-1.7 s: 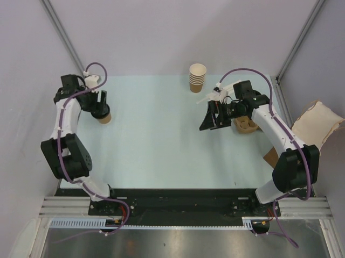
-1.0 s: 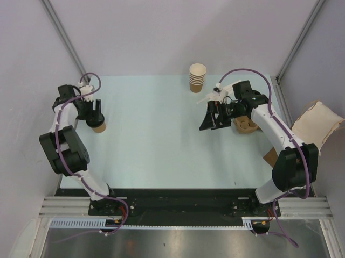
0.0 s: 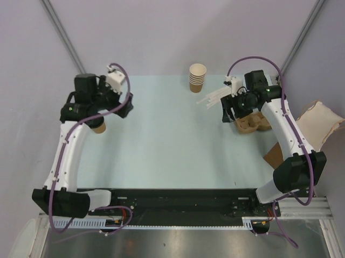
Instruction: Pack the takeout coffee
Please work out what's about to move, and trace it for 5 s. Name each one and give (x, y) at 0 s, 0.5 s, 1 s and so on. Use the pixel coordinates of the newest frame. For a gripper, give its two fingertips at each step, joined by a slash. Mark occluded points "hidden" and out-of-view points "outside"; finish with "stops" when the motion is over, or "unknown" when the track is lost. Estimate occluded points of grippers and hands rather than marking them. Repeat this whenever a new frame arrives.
brown pulp cup carrier: (253, 123) (253, 123) (253, 123) (253, 123) (253, 123) (253, 123) (254, 122) (253, 120) (238, 120) (222, 128) (212, 131)
brown pulp cup carrier: (253, 124) (253, 124) (253, 124) (253, 124) (253, 124) (253, 124) (254, 123) (253, 121) (238, 121) (222, 130) (212, 133)
robot's left gripper: (116, 95)/(132, 106) (142, 115)/(155, 127) (143, 114)/(156, 126) (143, 114)/(156, 126) (143, 114)/(156, 126) (143, 114)/(156, 126) (143, 114)/(156, 126) (143, 114)/(157, 125) (156, 126)/(167, 133) (179, 129)/(184, 128) (190, 125)/(192, 123)
robot's right gripper: (224, 121)/(234, 116) (240, 127)/(247, 124) (241, 128)/(246, 125) (241, 128)/(245, 126) (241, 129)/(244, 127) (243, 127)/(243, 127) (246, 123)/(246, 123) (245, 120)/(245, 120) (229, 120)/(229, 120) (210, 131)/(210, 131) (200, 135)/(200, 135)

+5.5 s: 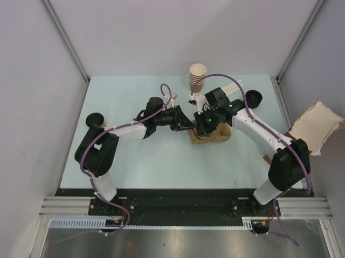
robot's left gripper: (194, 128)/(196, 126) (195, 127)/(195, 127) (196, 126)/(196, 126) (196, 124)/(196, 124) (195, 124)/(195, 124) (191, 129)/(194, 124) (187, 132)/(192, 126) (183, 137)/(189, 133) (180, 126)/(187, 126) (179, 128)/(186, 129) (179, 129)/(186, 131)
robot's right gripper: (197, 135)/(197, 135) (201, 134)/(204, 131) (213, 135)/(217, 131) (213, 141)/(216, 137) (214, 138)/(214, 138) (214, 137)/(214, 137) (214, 138)/(214, 138) (214, 139)/(214, 139) (214, 139)/(214, 139) (212, 142)/(214, 140) (211, 143)/(213, 140)

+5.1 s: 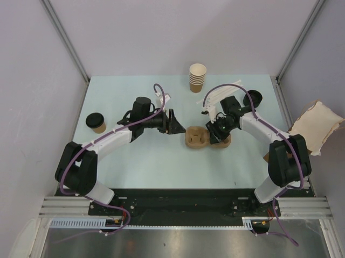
brown pulp cup carrier: (208, 137) (208, 137) (208, 136) (207, 135) (204, 138) (202, 140) (202, 141) (202, 141) (202, 140) (203, 140) (202, 135)
brown pulp cup carrier: (208, 138) (208, 138) (208, 137) (207, 136) (204, 139) (202, 142) stops
robot's left gripper: (179, 129)/(186, 131) (179, 129)/(186, 131) (177, 130)/(182, 135) (187, 149)/(185, 166) (198, 147)/(196, 161) (202, 149)/(199, 162) (203, 148)/(200, 160) (203, 145)/(200, 158) (203, 145)/(201, 155) (202, 147)/(201, 154) (201, 148)/(200, 156)
robot's right gripper: (211, 143)/(213, 140) (211, 142)/(213, 141) (212, 139)/(212, 139) (210, 139)/(210, 139) (207, 141)/(207, 141) (205, 143)/(205, 143) (205, 144)/(205, 144) (204, 144)/(204, 144) (204, 144)/(204, 144) (205, 143)/(205, 143) (206, 139)/(206, 139)

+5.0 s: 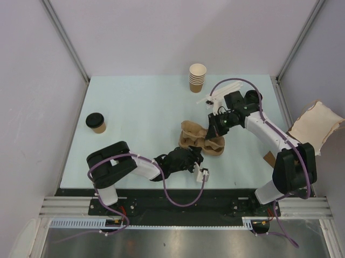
brown pulp cup carrier: (202, 135) (203, 118) (196, 102) (152, 124) (115, 144) stops
brown pulp cup carrier: (202, 142) (201, 141) (201, 141) (201, 141) (201, 141) (201, 141) (201, 141) (201, 141) (201, 141) (207, 138) (227, 130)
robot's left gripper: (201, 148)/(200, 156) (200, 143)/(198, 157) (169, 119)/(176, 138) (103, 89)/(123, 94) (97, 89)/(113, 88) (97, 93)/(112, 92) (98, 92)/(114, 92) (115, 94)/(131, 98) (118, 95)/(135, 100) (118, 95)/(135, 100) (125, 90)/(140, 94)
robot's right gripper: (206, 138)/(206, 138) (207, 124)/(207, 124) (200, 108)/(200, 108) (155, 129)/(155, 129) (123, 145)/(123, 145) (121, 152)/(120, 141) (141, 133)/(143, 117) (202, 148)/(208, 137) (200, 150)/(206, 142) (205, 151)/(207, 149) (234, 136)/(235, 136)

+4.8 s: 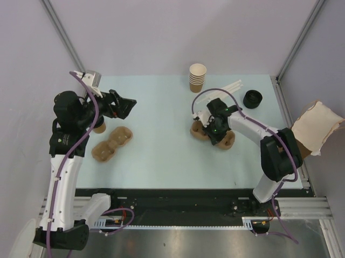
brown pulp cup carrier: (213, 135) (241, 124) (244, 119) (246, 118) stops
brown paper bag with handles: (303, 138) (303, 138) (303, 138) (303, 138) (303, 138) (303, 138) (303, 136) (294, 131) (263, 119) (227, 118) (202, 128)
robot's left gripper: (119, 96)/(136, 100) (130, 83)/(145, 86) (129, 71)/(144, 70) (127, 79)/(143, 77) (119, 89)/(137, 93) (118, 95)/(136, 105) (120, 97)/(138, 108) (119, 99)/(137, 110) (117, 98)/(136, 108) (114, 107)/(131, 112) (112, 114)/(129, 118)
robot's right gripper: (214, 143)/(215, 142) (241, 132)/(242, 131) (243, 126)/(243, 125) (245, 127)/(248, 124) (241, 109)/(255, 97) (281, 130)/(303, 118) (293, 151)/(312, 142) (299, 141)/(299, 141) (289, 107)/(289, 107) (220, 121)/(220, 121) (200, 136)/(200, 136)

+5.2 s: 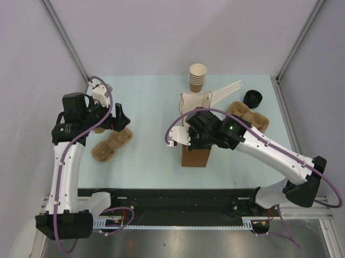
brown pulp cup carrier: (112, 144) (112, 144) (112, 144) (112, 144) (113, 143) (115, 142) (117, 141) (120, 135) (127, 129) (135, 125) (140, 123)
robot's left gripper: (112, 115)/(129, 120) (114, 118)/(130, 125) (116, 111)/(125, 125) (121, 118)/(118, 133) (125, 125)/(122, 133) (126, 126)/(124, 131) (124, 127)/(124, 127) (120, 114)/(120, 114) (117, 107)/(117, 107) (120, 101)/(120, 101) (121, 100)/(121, 100)
robot's right gripper: (197, 141)/(197, 141) (194, 143)/(193, 136) (190, 134)/(194, 110) (205, 110)/(216, 89) (206, 108)/(217, 89) (206, 106)/(217, 86) (203, 97)/(216, 78) (200, 96)/(209, 77) (198, 103)/(203, 87) (196, 106)/(201, 89) (189, 96)/(196, 78)

